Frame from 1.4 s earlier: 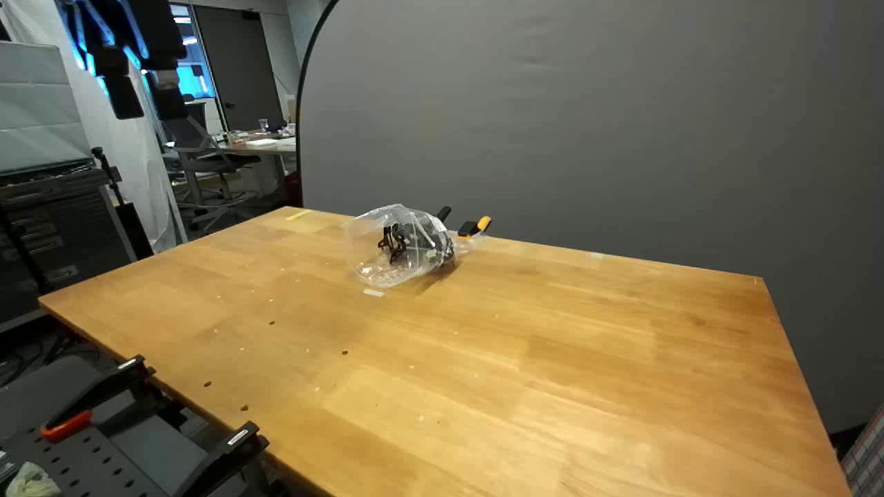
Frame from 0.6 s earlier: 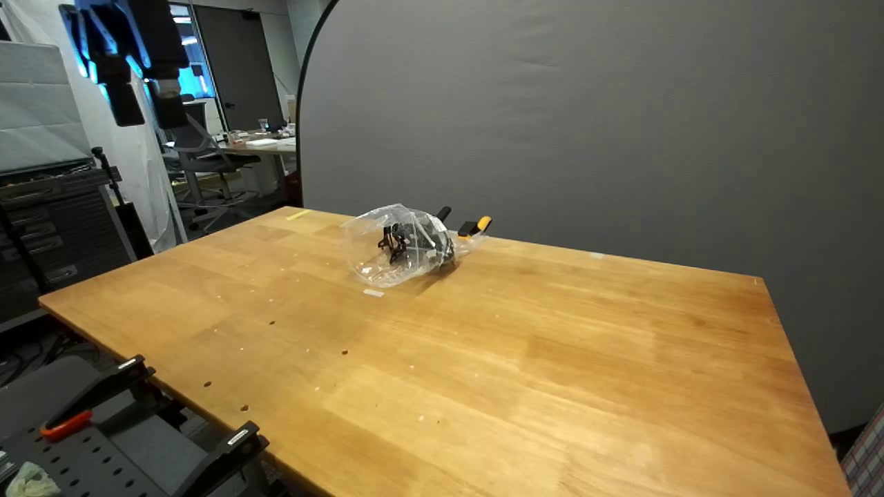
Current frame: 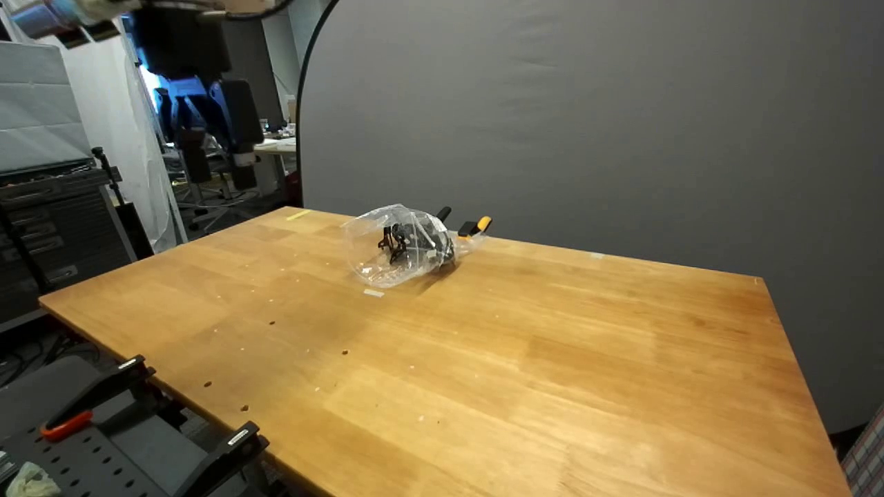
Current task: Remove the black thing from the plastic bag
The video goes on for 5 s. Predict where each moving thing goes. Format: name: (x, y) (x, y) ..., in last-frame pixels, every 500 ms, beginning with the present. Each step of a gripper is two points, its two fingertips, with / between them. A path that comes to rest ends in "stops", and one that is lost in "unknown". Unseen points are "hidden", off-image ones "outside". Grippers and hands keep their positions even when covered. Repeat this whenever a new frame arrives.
gripper: (249, 187)/(206, 182) (320, 220)/(282, 212) (356, 244)/(329, 226) (381, 252)/(359, 231) (401, 251)/(383, 228) (405, 256)/(395, 228) (419, 255)/(412, 225) (420, 259)/(415, 227) (418, 262)/(416, 237) (415, 254)/(414, 248) (410, 253)/(409, 248)

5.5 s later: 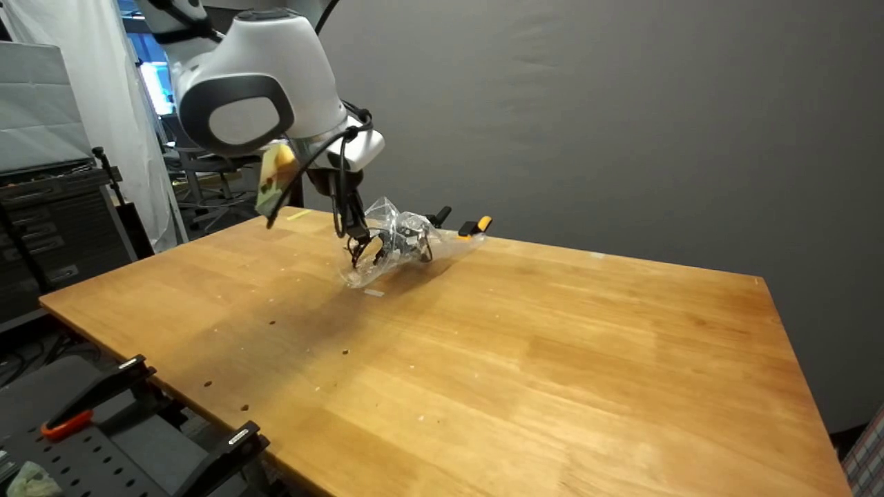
black cable harness: (391, 244) (370, 251) (345, 238) (311, 226) (224, 221) (265, 218) (337, 218) (353, 275) (367, 306) (373, 321) (380, 334)
gripper: (367, 242)/(366, 238) (306, 223)/(305, 219) (266, 186)/(266, 181) (223, 126)/(223, 123) (96, 32)/(100, 31) outside outside (399, 156)/(399, 155) (462, 242)/(458, 240) (526, 289)/(520, 285) (579, 319)/(571, 315)

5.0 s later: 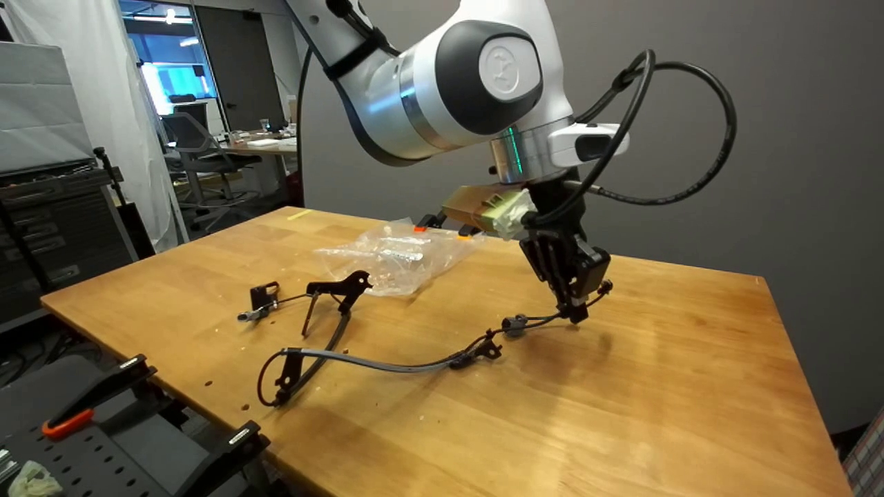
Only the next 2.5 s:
gripper: (579, 319)/(571, 315) (606, 341)/(571, 325) (617, 268)/(566, 254) (577, 187)/(540, 174) (467, 147)/(452, 124) (404, 117)/(394, 87)

